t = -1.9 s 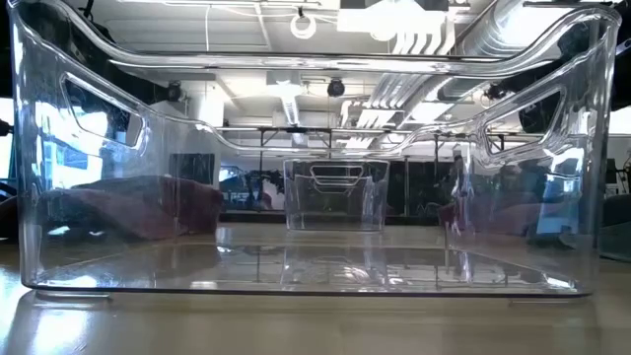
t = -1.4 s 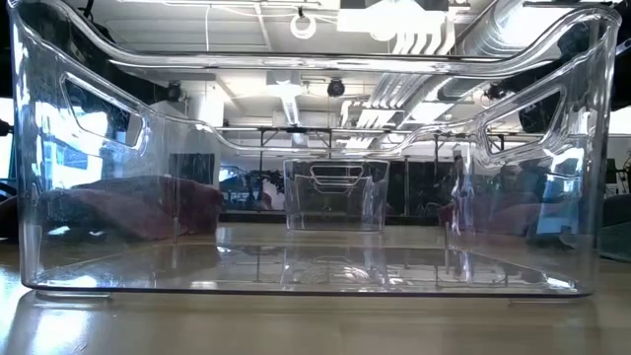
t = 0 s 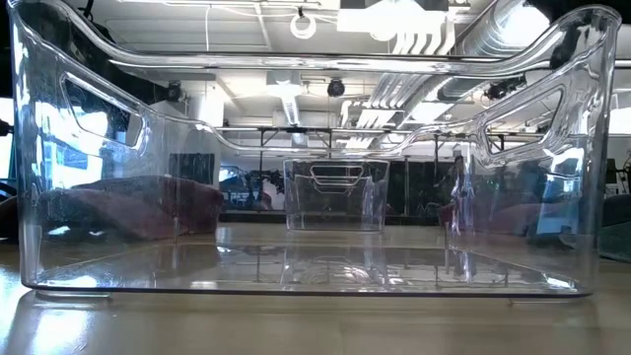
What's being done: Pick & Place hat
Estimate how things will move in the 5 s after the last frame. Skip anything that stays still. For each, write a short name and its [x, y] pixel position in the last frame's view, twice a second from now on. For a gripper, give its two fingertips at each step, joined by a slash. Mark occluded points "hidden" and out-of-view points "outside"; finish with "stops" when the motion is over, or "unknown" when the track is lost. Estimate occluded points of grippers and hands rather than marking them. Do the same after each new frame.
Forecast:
maroon baseball cap: [485, 216] [485, 216] [485, 216] [485, 216] [485, 216] [485, 216] [472, 196] [457, 174] [470, 195] [471, 202] [472, 205]
robot's right gripper: outside [475, 28]/[475, 29] [443, 121]/[445, 122] [471, 193]/[485, 194] [489, 215]/[500, 212] [499, 222]/[504, 221] [475, 181]/[476, 182] [443, 125]/[443, 125] [456, 172]/[457, 172] [476, 159]/[467, 166] [479, 235]/[475, 225]

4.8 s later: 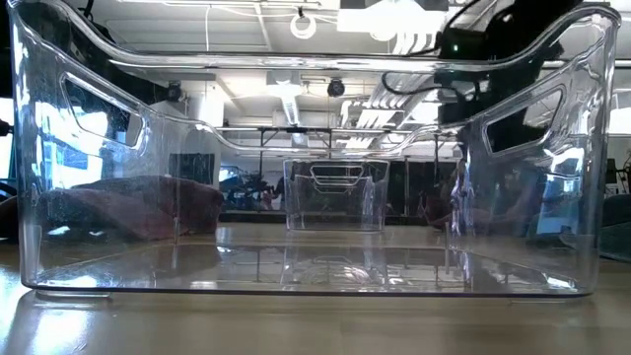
maroon baseball cap: [471, 205] [473, 205] [457, 156] [398, 44] [347, 59] [344, 139] [338, 168] [334, 175] [336, 180] [335, 189] [335, 189]
robot's left gripper: [169, 96]/[169, 96] [169, 96]/[169, 96] [169, 96]/[169, 96] [169, 96]/[169, 96] [169, 96]/[169, 96] [169, 96]/[169, 96] [169, 96]/[169, 96] [169, 96]/[169, 96] [169, 96]/[169, 95] [169, 73]/[169, 73] [182, 60]/[182, 60]
robot's right gripper: [472, 207]/[465, 200] [484, 246]/[484, 244] [440, 118]/[440, 119] outside [341, 15]/[341, 16] [331, 94]/[331, 94] [333, 130]/[332, 129] [324, 130]/[323, 129] [342, 141]/[341, 140] [332, 68]/[340, 78] [307, 71]/[311, 85]

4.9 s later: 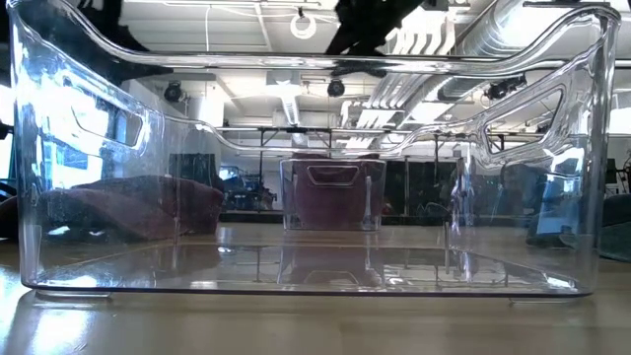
dark gray baseball cap: hidden hidden hidden hidden hidden hidden hidden [246, 134] [272, 116] [297, 96] [296, 89]
robot's left gripper: [175, 65]/[175, 65] [185, 78]/[185, 78] [165, 137]/[172, 137] [159, 170]/[169, 173] [153, 187]/[160, 190] [152, 193]/[157, 196] [161, 189]/[161, 189] [212, 115]/[212, 115] [261, 52]/[261, 52] [285, 35]/[285, 35] [289, 31]/[289, 31]
robot's right gripper: [319, 67]/[324, 81] [330, 41]/[332, 52] [401, 23]/[402, 32] [406, 13]/[406, 21] [405, 5]/[405, 7] [405, 0]/[405, 1] outside outside outside/[339, 4] [306, 38]/[312, 57] [292, 38]/[293, 41]

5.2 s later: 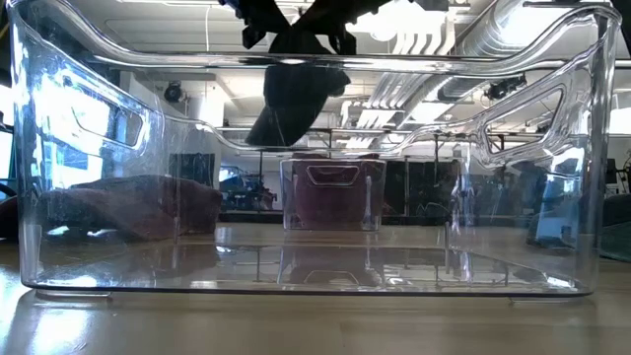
dark gray baseball cap: [297, 87] [308, 93] [329, 35] [357, 24] [436, 39] [450, 76] [464, 113] [467, 120] stops
robot's left gripper: [289, 29]/[289, 29] [249, 34]/[249, 31] [226, 34]/[229, 31] [230, 30]/[231, 27] [233, 24]/[234, 20] [237, 17]/[237, 12] [238, 12]/[237, 7] [229, 1]/outside [194, 34]/[193, 29] [187, 21]/[188, 16] [151, 89]/[156, 82]
robot's right gripper: [291, 37]/[292, 38] [311, 39]/[311, 39] outside outside outside outside outside outside [393, 52]/[397, 54] [409, 24]/[411, 26] [395, 27]/[395, 28]

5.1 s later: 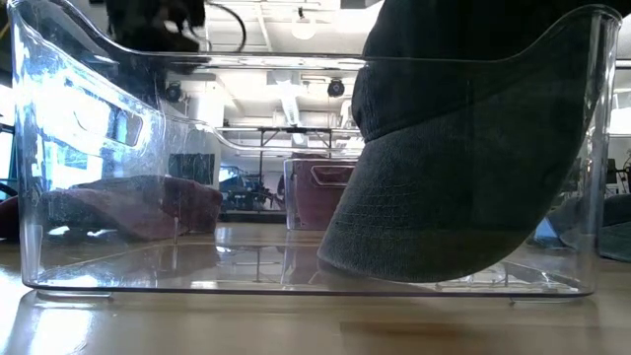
maroon baseball cap: [120, 208] [120, 208] [120, 209] [129, 205] [212, 94] [215, 54] [227, 50] [239, 51] [270, 54] [300, 57] [307, 54]
robot's left gripper: [161, 110]/[166, 99] [178, 178]/[180, 174] [171, 219]/[168, 220] [168, 181]/[167, 181] [207, 16]/[207, 16] outside outside outside [249, 3]/outside [250, 12]/outside [292, 10]/outside
robot's right gripper: [399, 30]/[400, 31] [407, 33]/[407, 34] [400, 21]/[401, 23] [394, 10]/[394, 12] outside outside/[269, 10] outside outside/[245, 7] outside [297, 13]/[297, 14] [300, 10]/[300, 10]

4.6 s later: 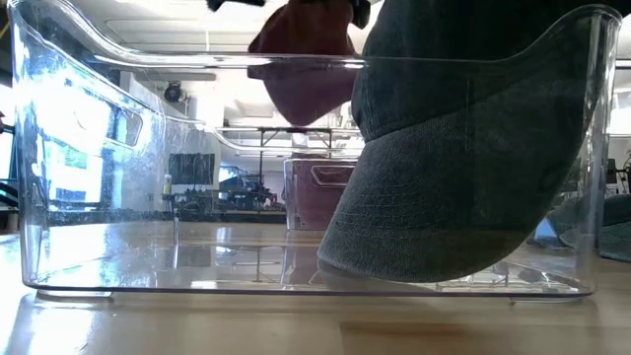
maroon baseball cap: [307, 57] [308, 53] [306, 38] [305, 28] [307, 32] [301, 16] [295, 17] [294, 7] [298, 13] [303, 25] [312, 18]
robot's left gripper: [264, 1]/outside [294, 9]/outside outside outside outside outside outside outside outside outside outside
robot's right gripper: [299, 11]/[299, 12] [301, 9]/[302, 10] outside outside outside outside outside outside outside outside outside

